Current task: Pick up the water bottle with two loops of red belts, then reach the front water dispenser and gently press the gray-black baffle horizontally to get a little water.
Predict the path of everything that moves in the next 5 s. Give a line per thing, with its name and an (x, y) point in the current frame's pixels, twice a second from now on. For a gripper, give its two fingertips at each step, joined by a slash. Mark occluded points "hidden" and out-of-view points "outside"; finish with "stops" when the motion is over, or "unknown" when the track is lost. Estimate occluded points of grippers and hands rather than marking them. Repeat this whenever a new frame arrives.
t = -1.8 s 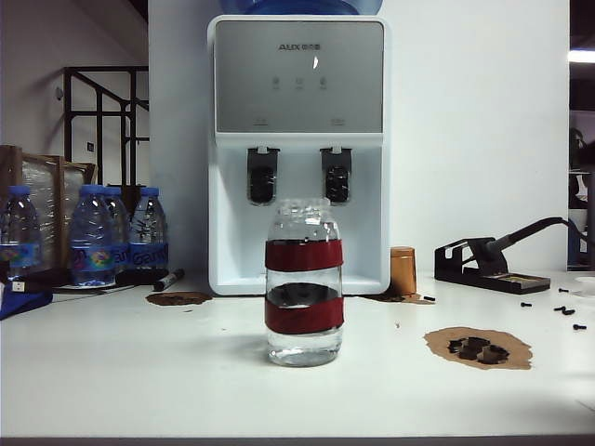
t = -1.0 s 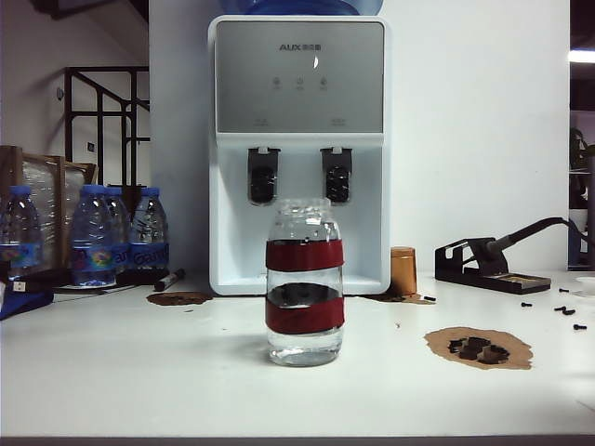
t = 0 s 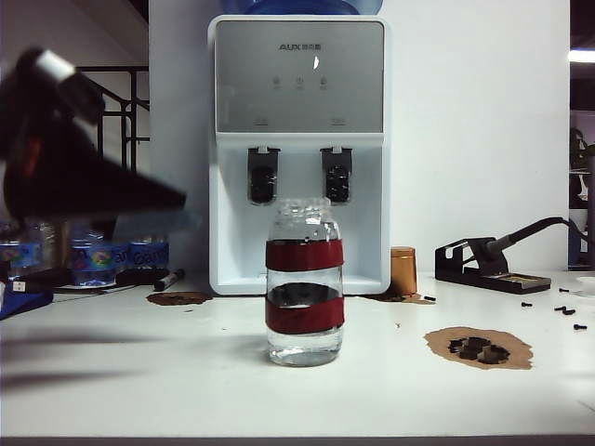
clear bottle with two red bands: (304, 282) (304, 282) (304, 282) (306, 281) (308, 280) (313, 277) (293, 229) (270, 202) (260, 207) (260, 205) (262, 202)
robot's left gripper: (202, 216)/(182, 193) (222, 267)/(201, 264) (263, 272)/(260, 290) (291, 286)/(304, 314) (303, 309)/(320, 341) (325, 304)/(344, 333) (288, 243)/(319, 262) (262, 228)/(296, 235) (244, 236)/(279, 243) (253, 230)/(287, 236) (254, 226)/(288, 231)

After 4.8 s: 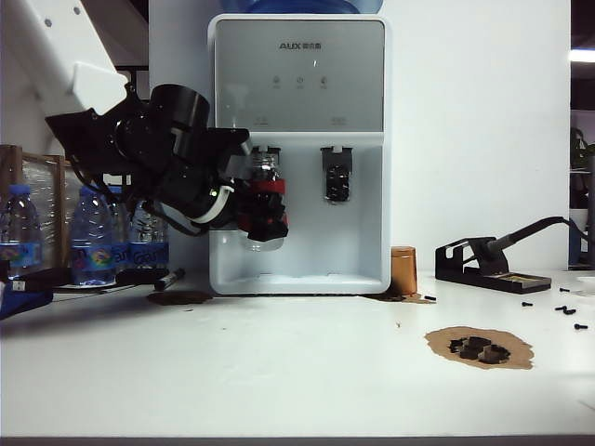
clear bottle with two red bands: (262, 202) (262, 202) (261, 203) (261, 203) (258, 206) (251, 207) (249, 188) (295, 204) (293, 244) (289, 264) (285, 272)
robot's left gripper: (254, 226)/(288, 231) (254, 226)/(287, 232) (254, 226)/(287, 232) (254, 226)/(287, 232) (253, 228)/(286, 233) (247, 235)/(277, 236) (258, 226)/(288, 225) (300, 261)/(339, 268) (296, 275)/(335, 283) (289, 304)/(327, 317) (284, 302)/(323, 316)

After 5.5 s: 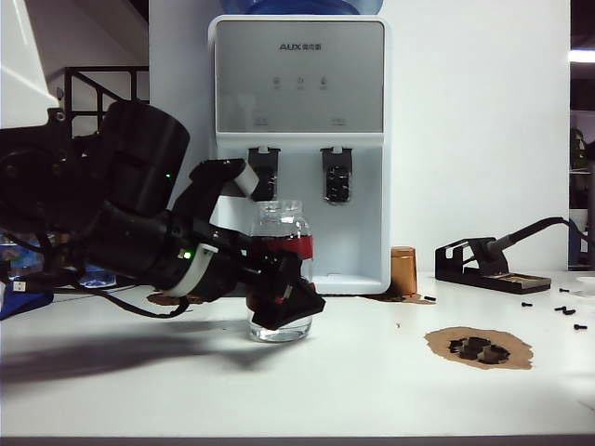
robot's left gripper: (280, 291)/(331, 308) (249, 314)/(288, 321) (180, 261)/(183, 260) (50, 58)/(54, 58) outside outside outside outside outside stops

